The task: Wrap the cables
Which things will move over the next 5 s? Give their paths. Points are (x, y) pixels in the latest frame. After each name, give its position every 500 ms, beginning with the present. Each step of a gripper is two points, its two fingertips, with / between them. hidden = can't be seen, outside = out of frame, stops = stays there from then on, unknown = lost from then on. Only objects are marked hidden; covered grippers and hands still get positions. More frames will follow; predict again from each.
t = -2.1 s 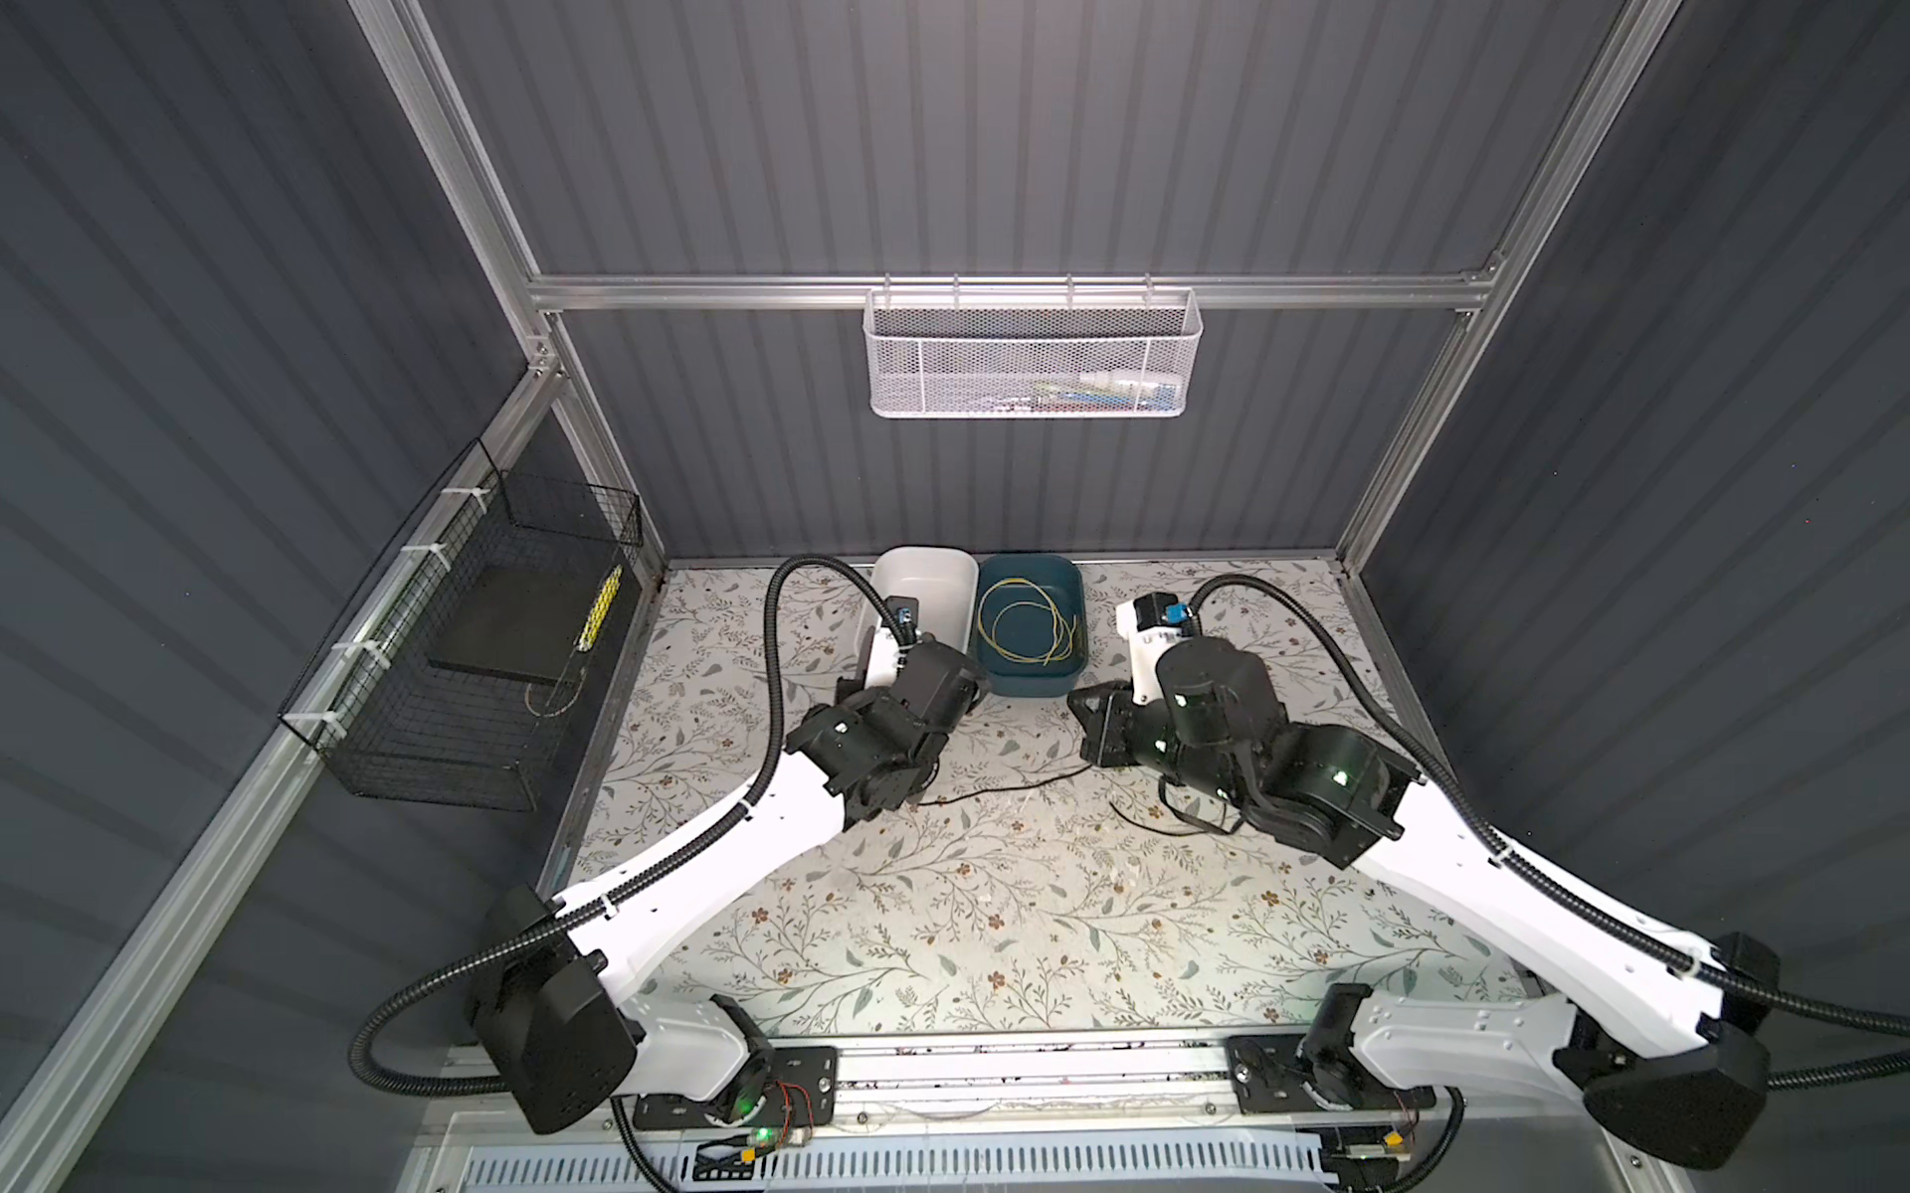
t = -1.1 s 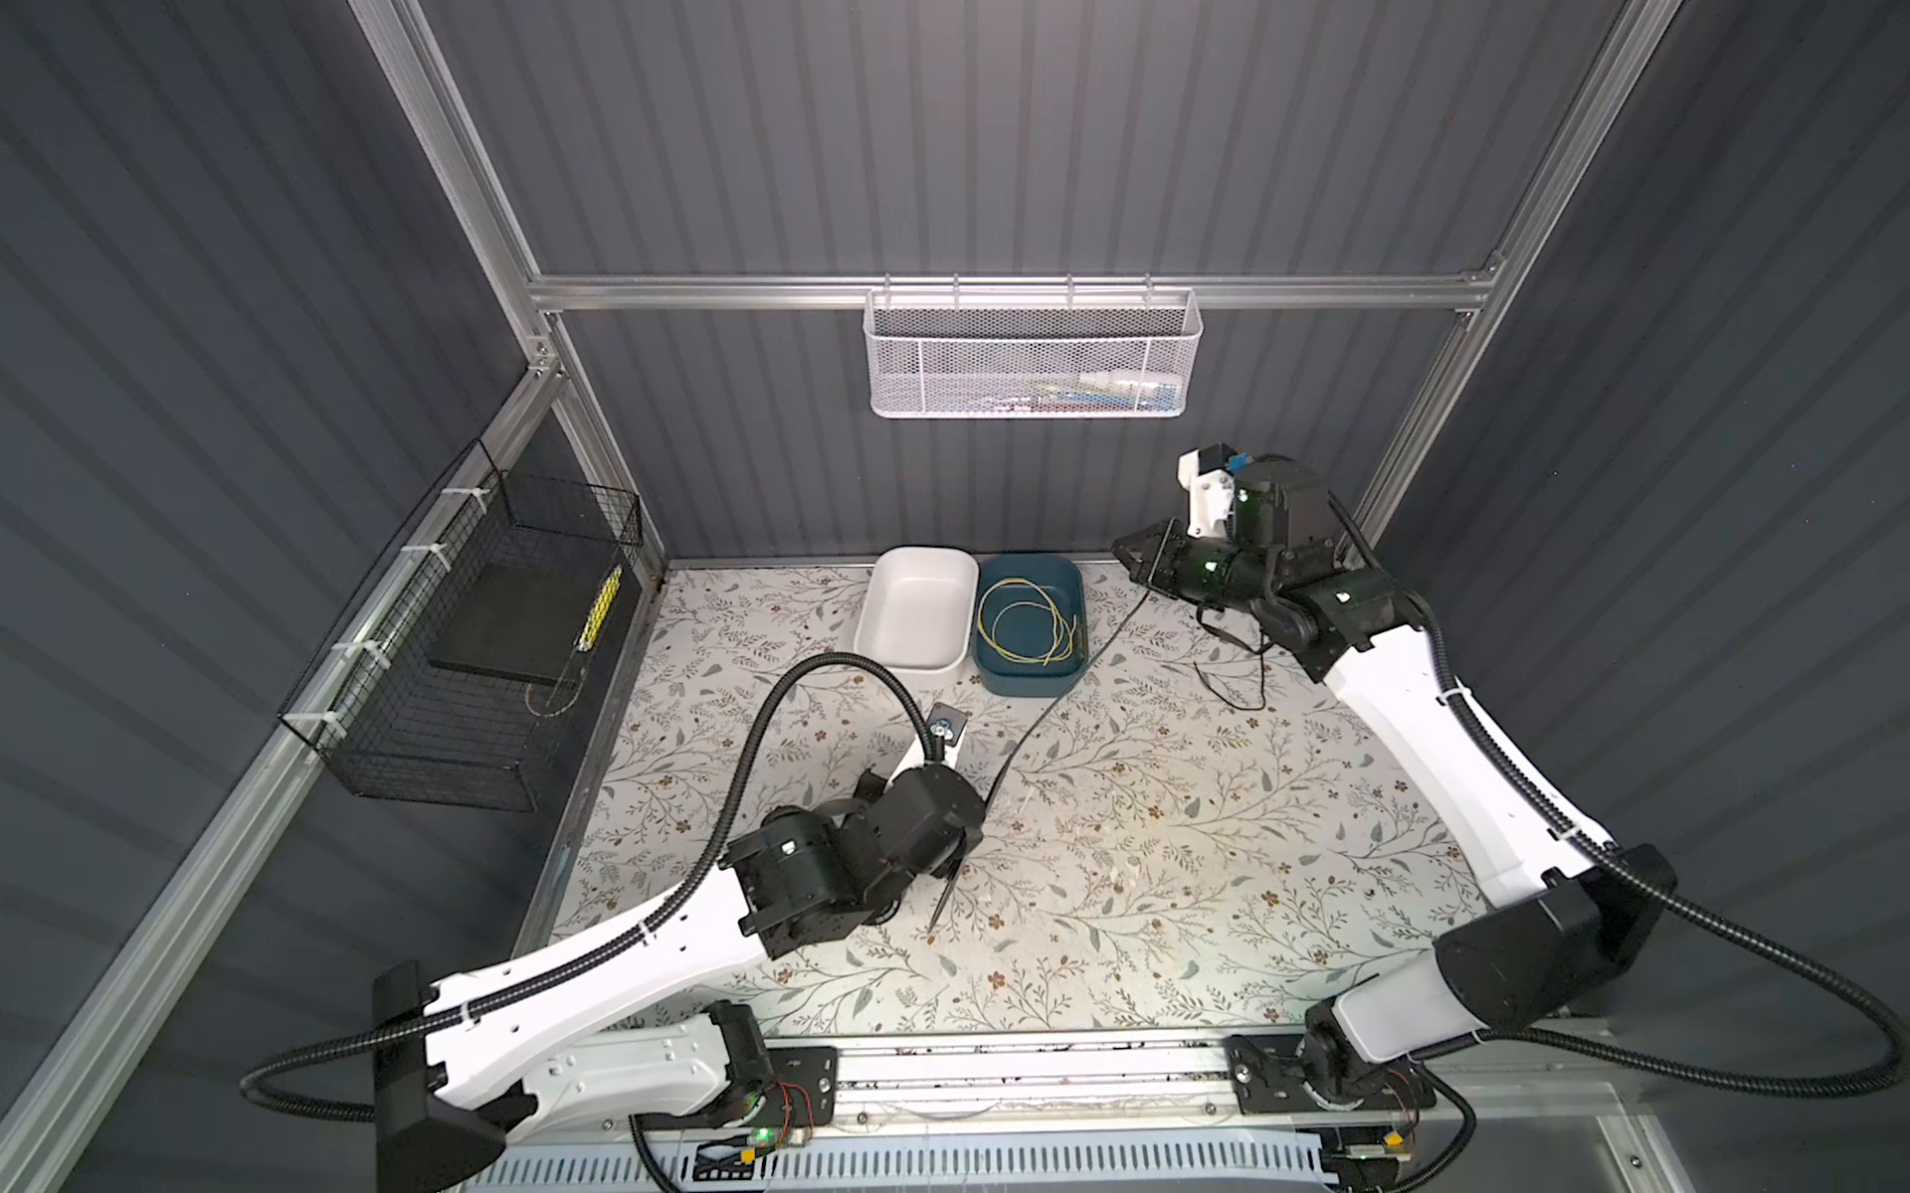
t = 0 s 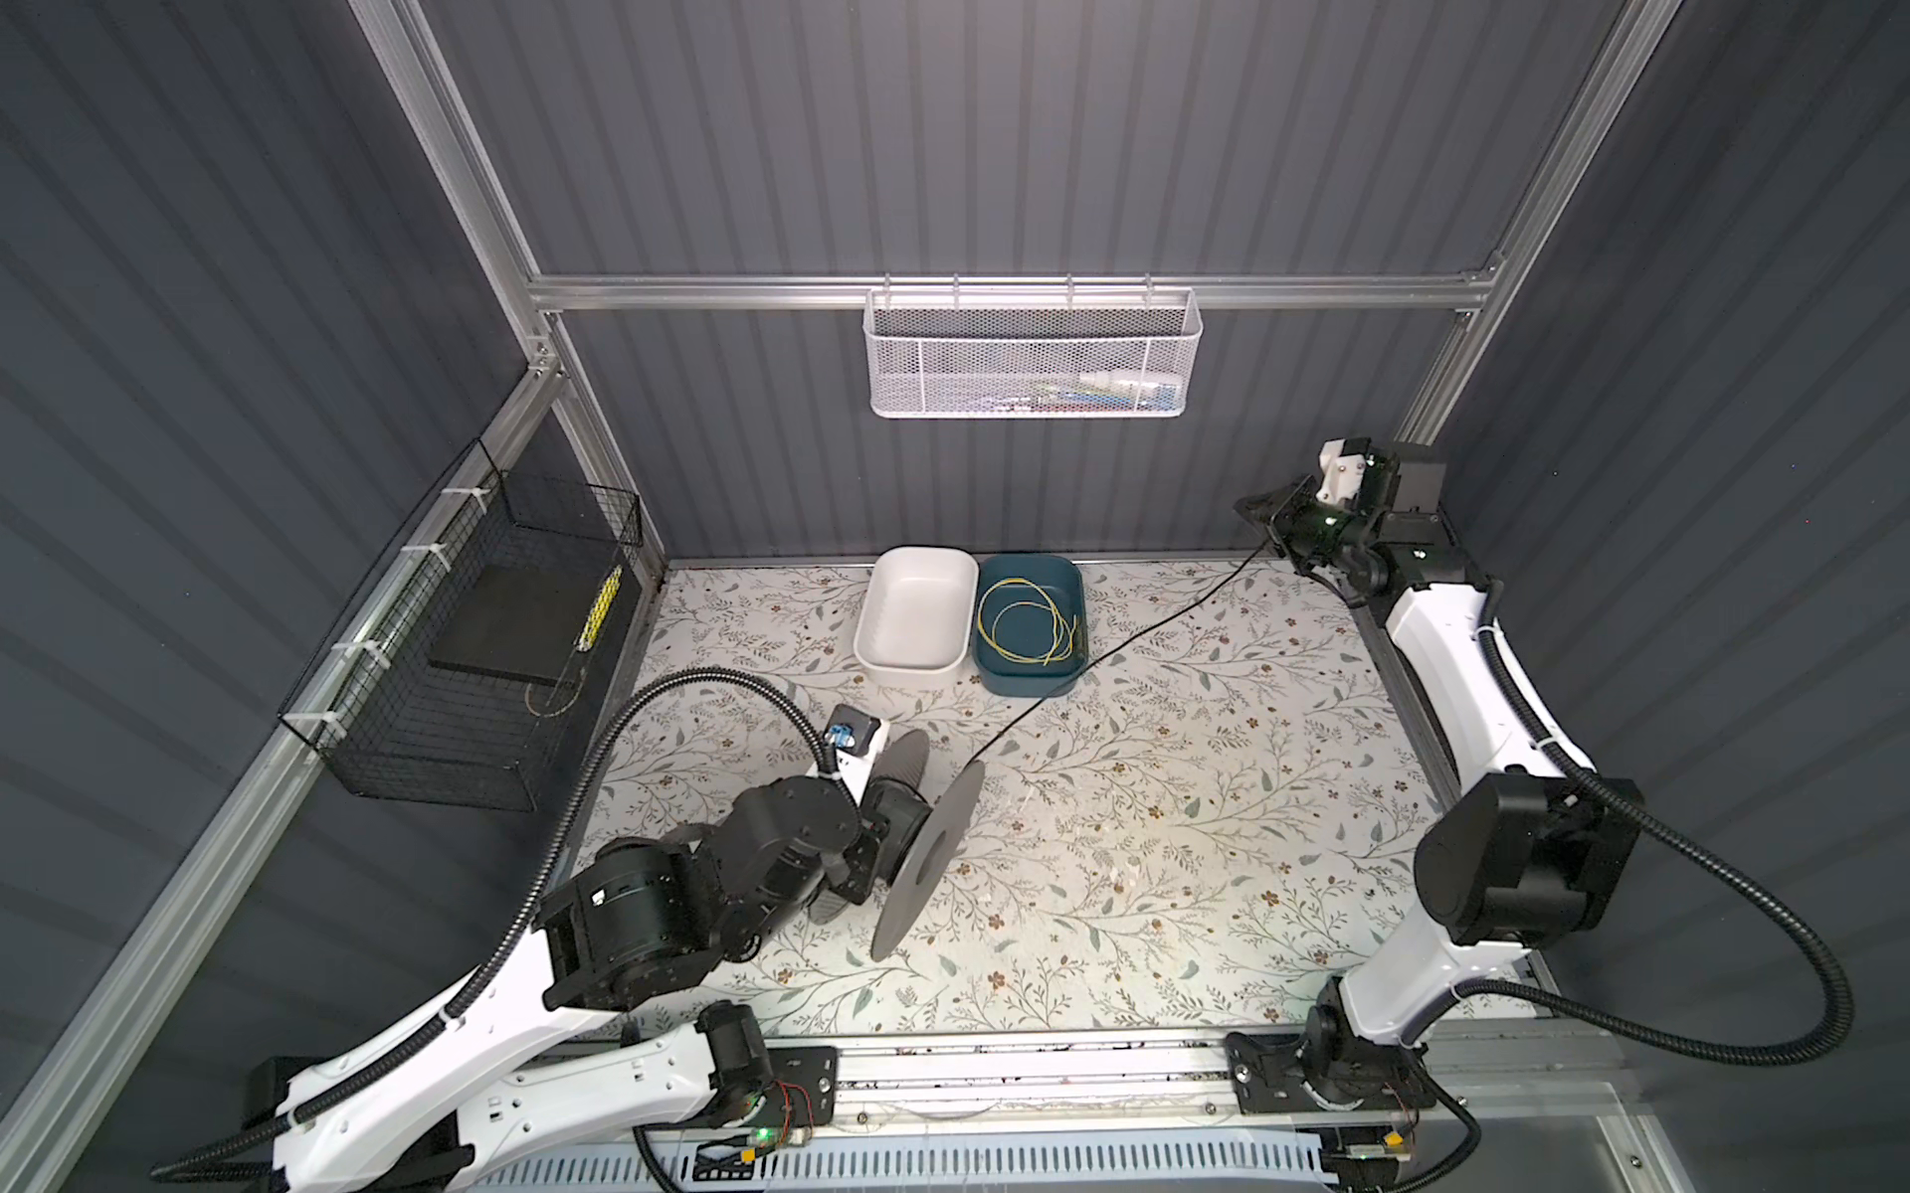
gray cable spool: (904, 844) (918, 832) (951, 767) (986, 657) (975, 616) (961, 666) (956, 751) (949, 813) (941, 826) stops
black cable: (1095, 662) (1093, 693) (1092, 715) (1078, 727) (1054, 759) (1052, 758) (1060, 720) (1066, 695) stops
robot's left gripper: (877, 792)/(881, 794) (871, 790)/(875, 793) (919, 720)/(923, 722) (948, 611)/(953, 613) (930, 561)/(934, 561) (938, 617)/(942, 617) (931, 712)/(934, 713) (927, 752)/(931, 753) (923, 773)/(926, 775) stops
robot's right gripper: (1238, 501)/(1239, 503) (1236, 522)/(1236, 522) (1171, 659)/(1171, 659) (1117, 738)/(1117, 738) (1112, 747)/(1112, 747) (1154, 685)/(1154, 685) (1107, 608)/(1107, 608) (1110, 582)/(1110, 582) (1132, 570)/(1135, 571) (1157, 564)/(1163, 568) (1171, 572)/(1179, 579)

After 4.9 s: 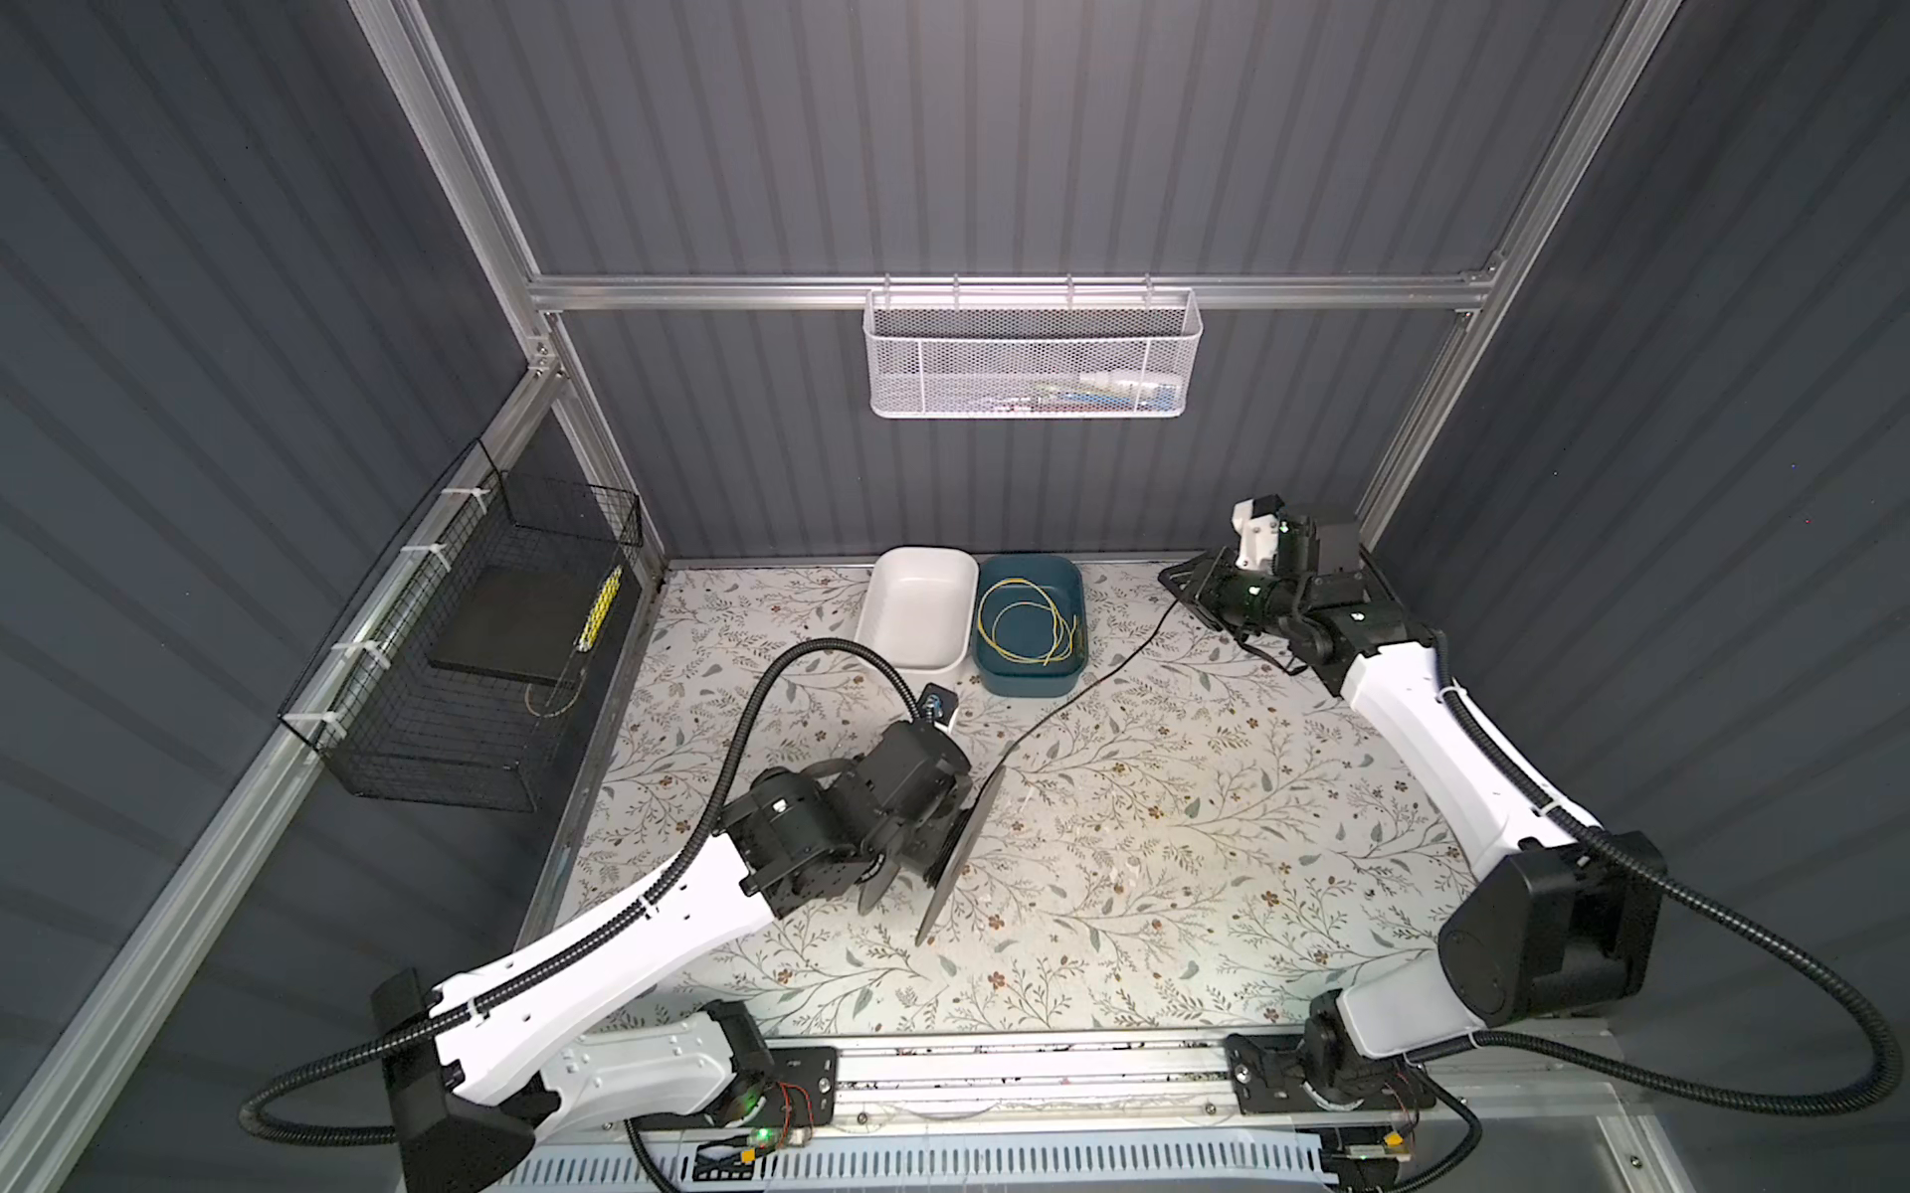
gray cable spool: (934, 838) (934, 838) (942, 840) (955, 838) (979, 739) (986, 665) (971, 663) (958, 715) (956, 759) (964, 782) (971, 800)
black cable: (1068, 701) (1077, 701) (1088, 692) (1098, 683) (1084, 695) (1057, 728) (1031, 756) (1017, 738) (1002, 701) (1015, 719) (1025, 734)
robot's left gripper: (922, 785)/(925, 787) (923, 787)/(926, 789) (924, 790)/(928, 792) (942, 778)/(946, 780) (953, 680)/(958, 681) (943, 618)/(947, 618) (920, 628)/(924, 628) (928, 651)/(931, 651) (946, 705)/(950, 706) (957, 735)/(961, 736) (952, 760)/(955, 762)
robot's right gripper: (1162, 572)/(1170, 578) (1188, 573)/(1196, 581) (1226, 569)/(1229, 572) (1232, 561)/(1232, 562) (1185, 699)/(1186, 699) (1135, 762)/(1136, 762) (1125, 737)/(1126, 737) (1102, 697)/(1103, 697) (1047, 597)/(1048, 597) (1053, 630)/(1054, 630) (1063, 649)/(1065, 652)

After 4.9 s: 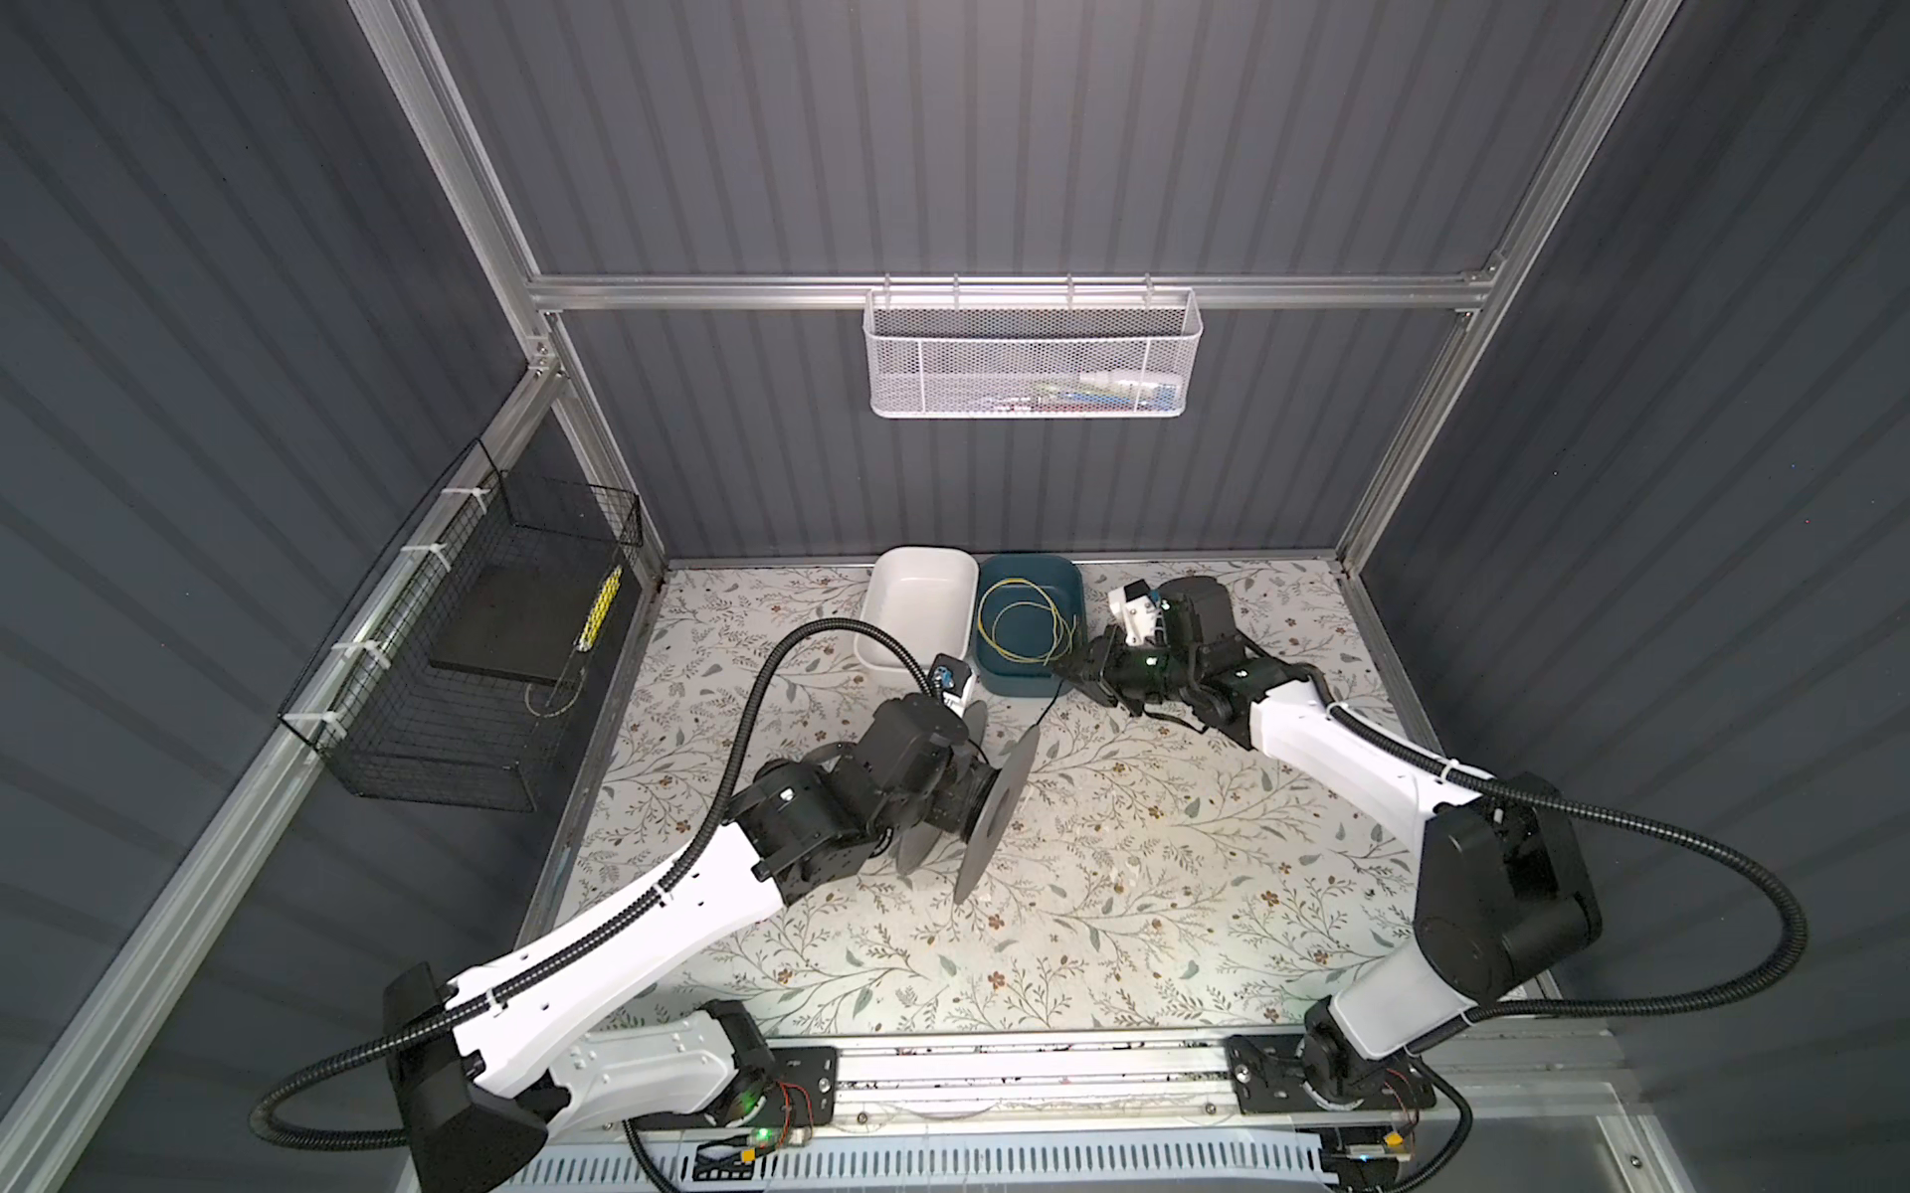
gray cable spool: (970, 802) (979, 787) (988, 772) (1002, 742) (1018, 701) (1019, 686) (1009, 677) (1006, 668) (1011, 666) stops
black cable: (1027, 734) (1017, 735) (1008, 736) (1011, 716) (1027, 676) (1031, 660) stops
robot's left gripper: (954, 752)/(957, 754) (949, 770)/(953, 772) (962, 751)/(966, 753) (974, 687)/(978, 688) (986, 637)/(990, 638) (986, 639)/(991, 640) (973, 629)/(977, 629) (966, 623)/(971, 623) (970, 620)/(974, 620) (969, 618)/(973, 618) (966, 606)/(970, 605)
robot's right gripper: (1055, 661)/(1057, 664) (1074, 642)/(1075, 643) (1088, 674)/(1088, 675) (1067, 732)/(1068, 732) (1070, 749)/(1075, 758) (1111, 758)/(1119, 761) (1094, 767)/(1116, 768) (1068, 740)/(1079, 741) (1058, 726)/(1063, 729) (1067, 723)/(1067, 723) (1053, 766)/(1053, 766)

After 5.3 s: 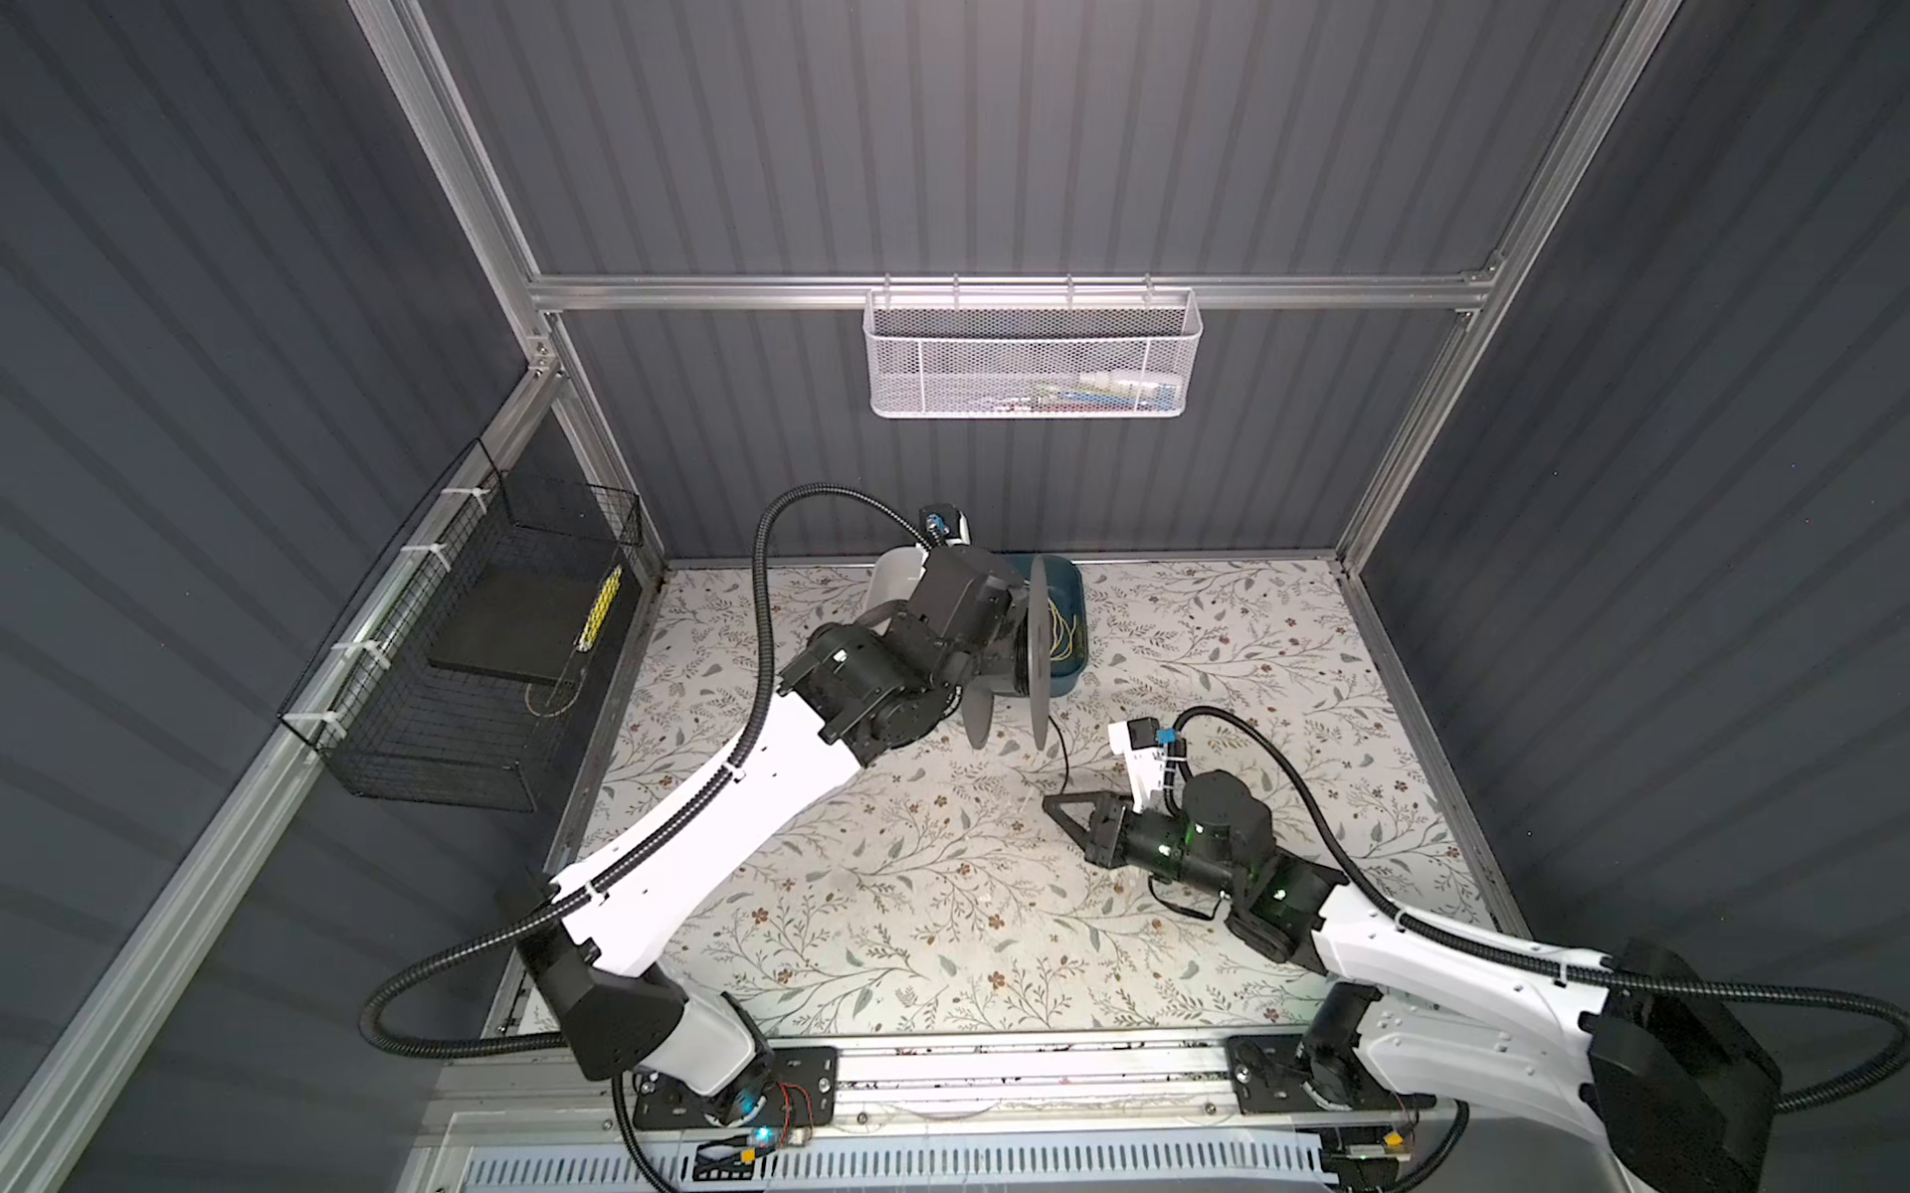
gray cable spool: (1012, 647) (1009, 662) (1015, 716) (1010, 741) (1007, 764) (1001, 781) (993, 794) stops
black cable: (1038, 701) (1033, 725) (1021, 784) hidden hidden hidden hidden hidden hidden hidden hidden
robot's left gripper: (969, 609)/(974, 609) (974, 624)/(977, 624) (988, 662)/(991, 663) (1005, 688)/(1008, 690) (1020, 724)/(1023, 726) (1034, 751)/(1036, 754) (1033, 771)/(1035, 773) (1035, 780)/(1036, 783) stops
robot's right gripper: (1044, 798)/(1044, 798) (1021, 834)/(1021, 834) (1015, 830)/(1016, 830) (1032, 834)/(1033, 834) (1043, 836)/(1044, 836) (1051, 850)/(1051, 850) (1046, 854)/(1046, 854) (1044, 857)/(1044, 858) (1041, 862)/(1042, 862) (1053, 853)/(1055, 855) (1055, 850)/(1057, 853)

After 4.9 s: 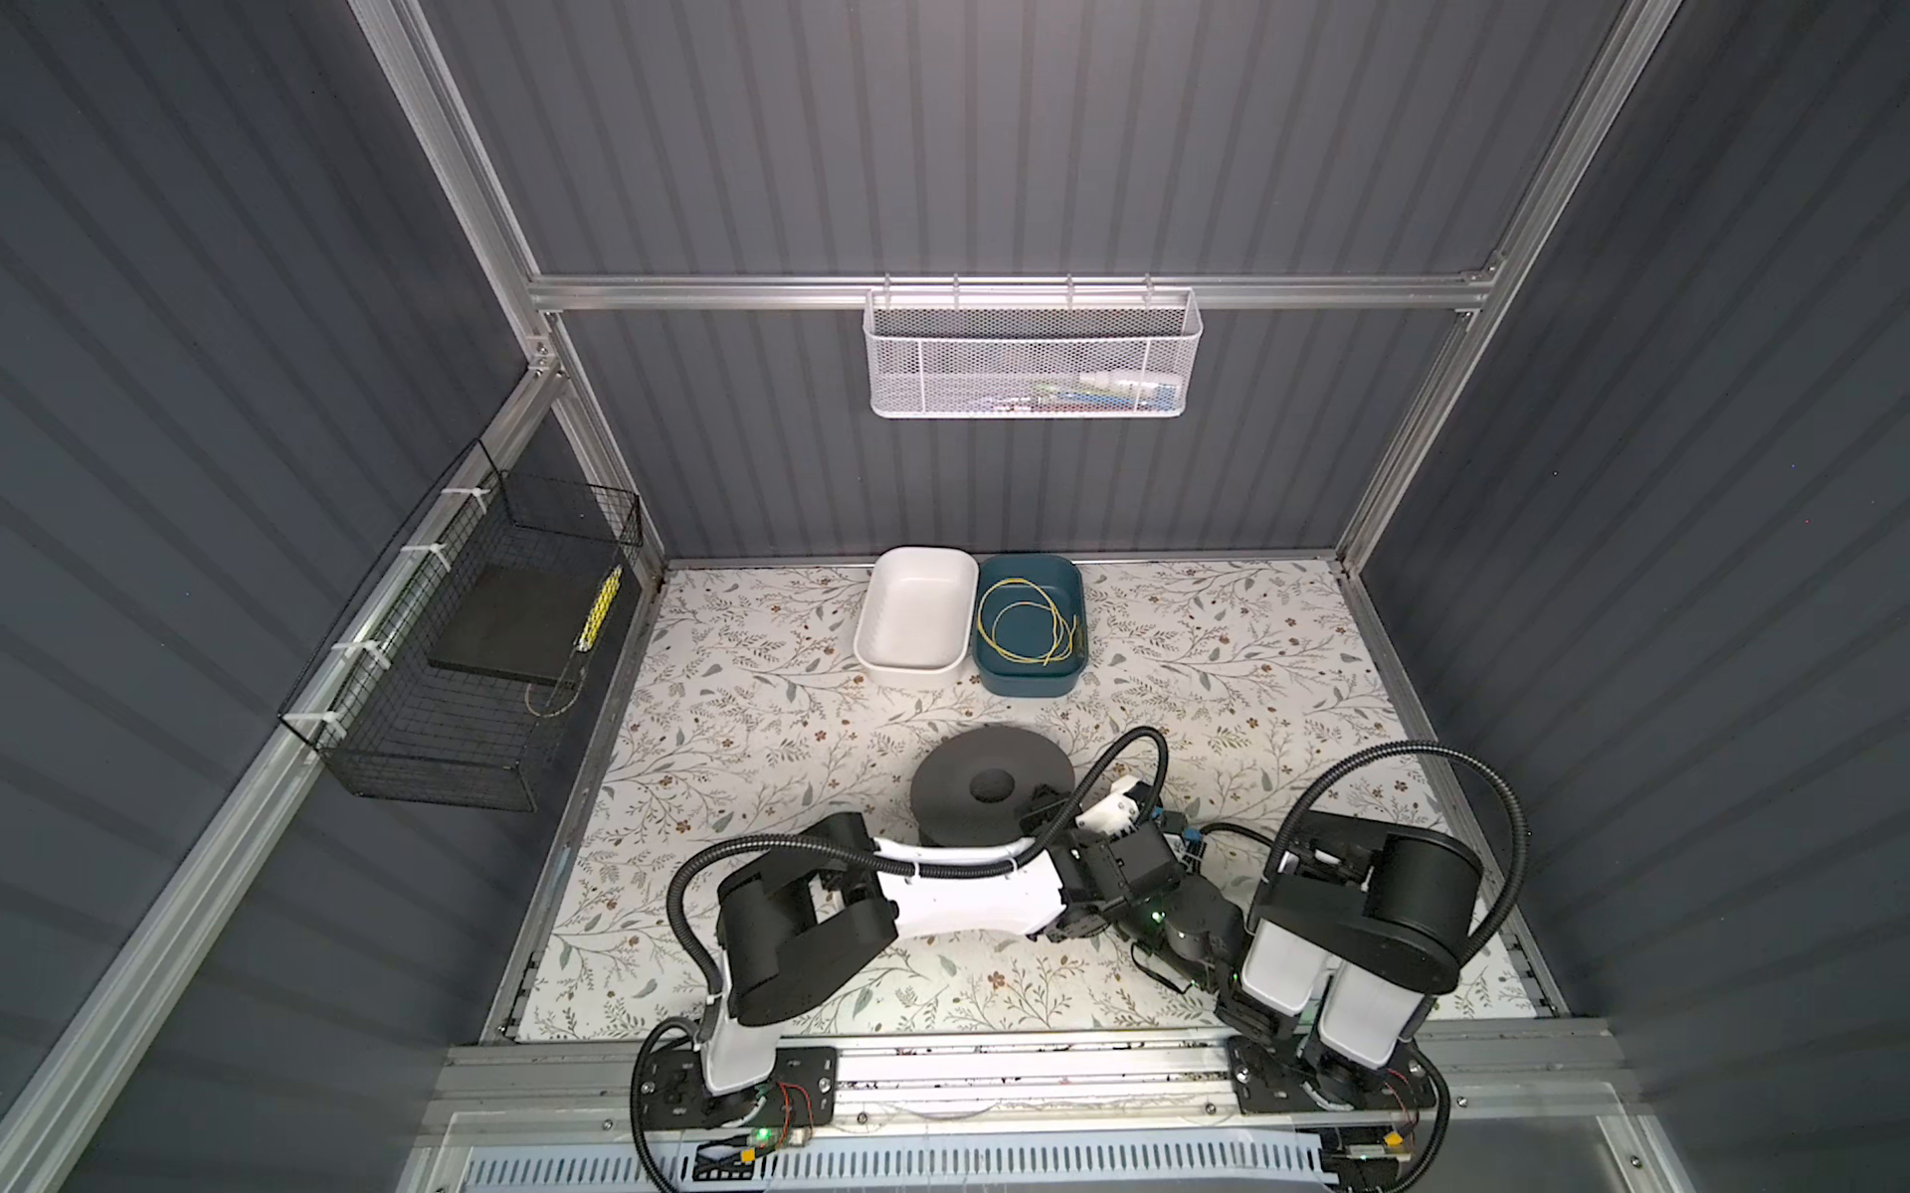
robot's left gripper: (1041, 793)/(1043, 796) (1040, 796)/(1042, 799) (1048, 797)/(1054, 809) (1058, 800)/(1086, 841) (1047, 799)/(1087, 867) (1045, 714)/(1117, 782) (834, 766)/(927, 806) (795, 732)/(884, 758) (739, 714)/(818, 709) (755, 743)/(827, 743) (756, 715)/(825, 715)
robot's right gripper: (1058, 851)/(1060, 855) (1064, 861)/(1069, 868) (1084, 840)/(1090, 851) (1131, 812)/(1138, 827) (1187, 822)/(1207, 845) (1191, 736)/(1252, 750) (1201, 770)/(1277, 754) (1179, 770)/(1252, 741) (1186, 775)/(1261, 747) (1188, 777)/(1265, 749) (1178, 788)/(1254, 755)

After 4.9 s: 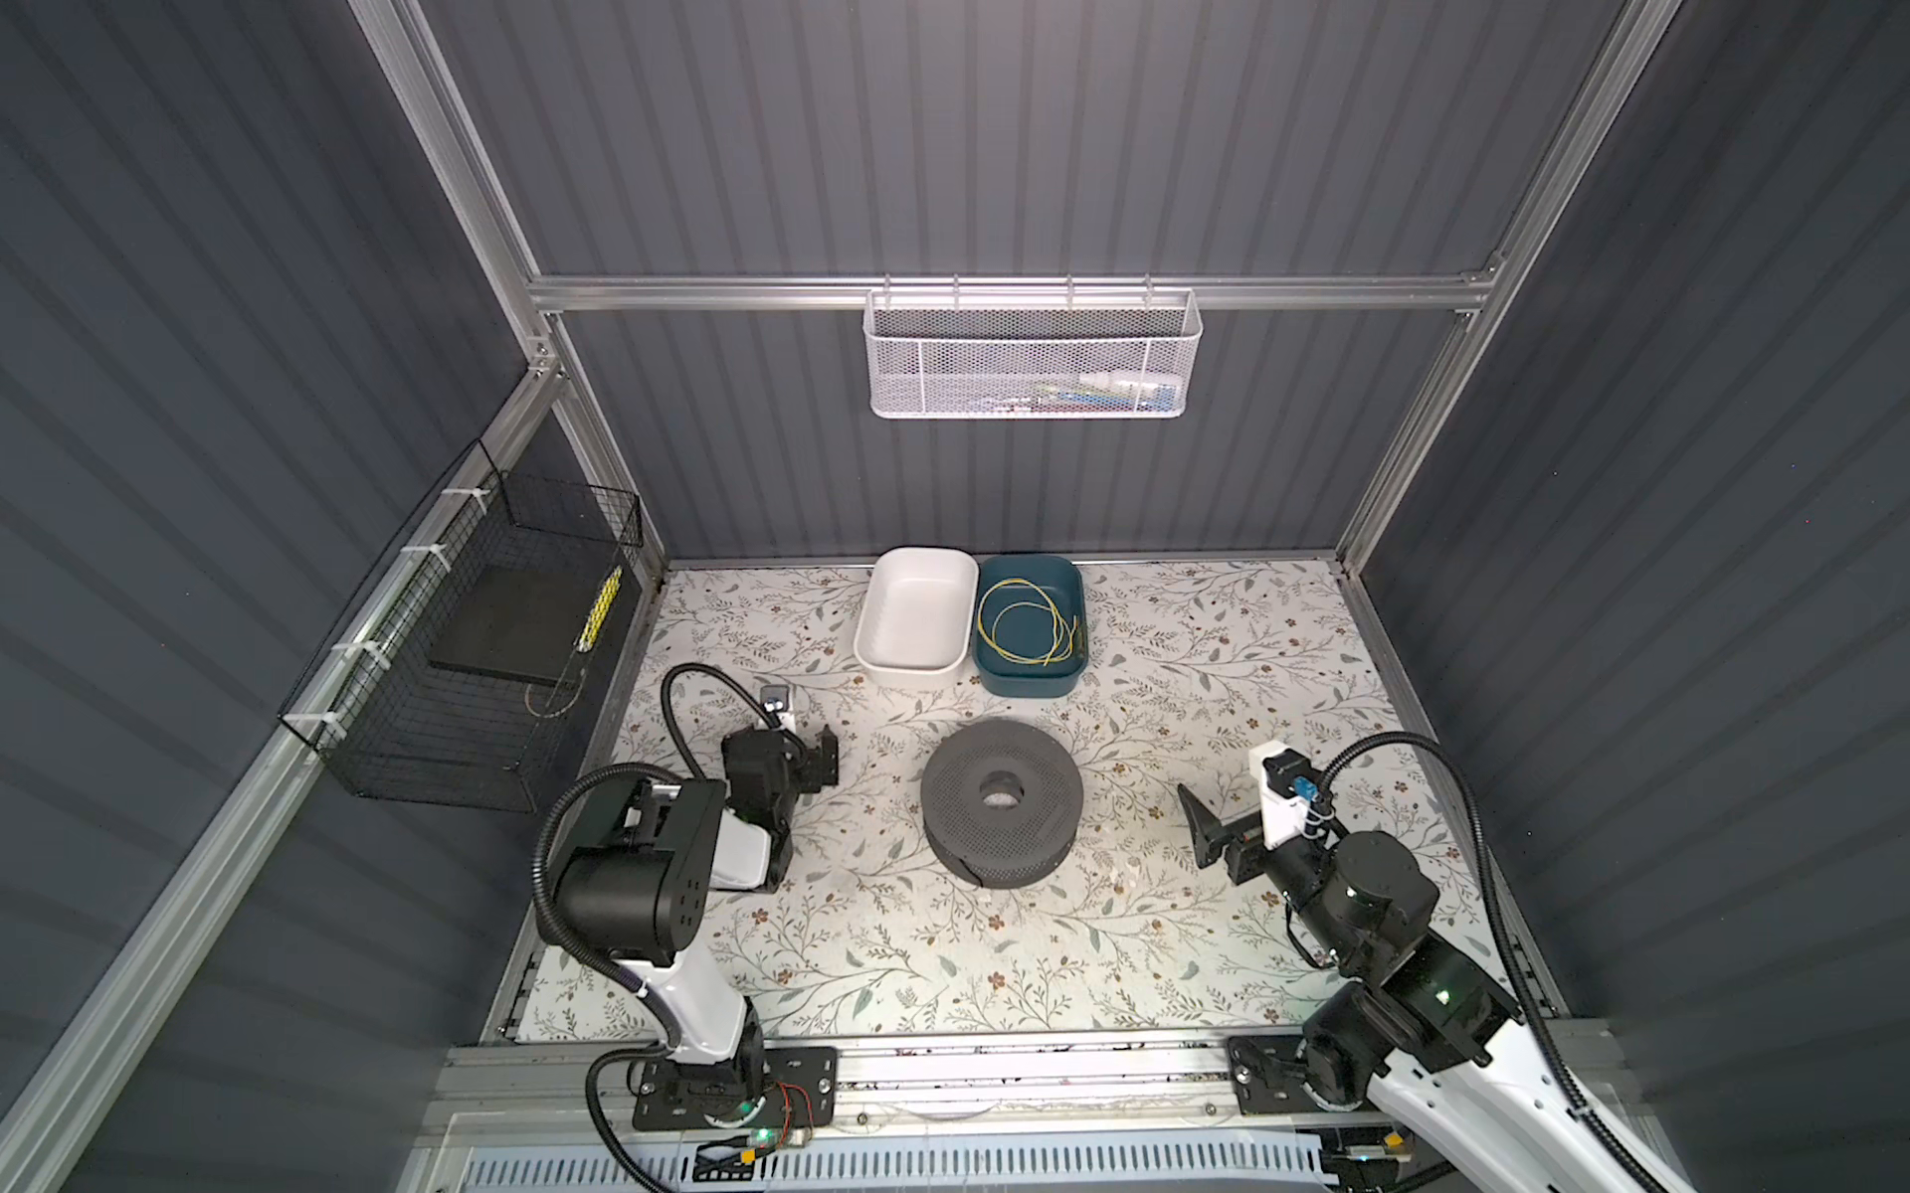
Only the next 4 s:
robot's right gripper: (1183, 785)/(1260, 752) (1174, 775)/(1251, 746) (1213, 741)/(1290, 729) (1223, 729)/(1299, 724) (1247, 693)/(1323, 699) stops

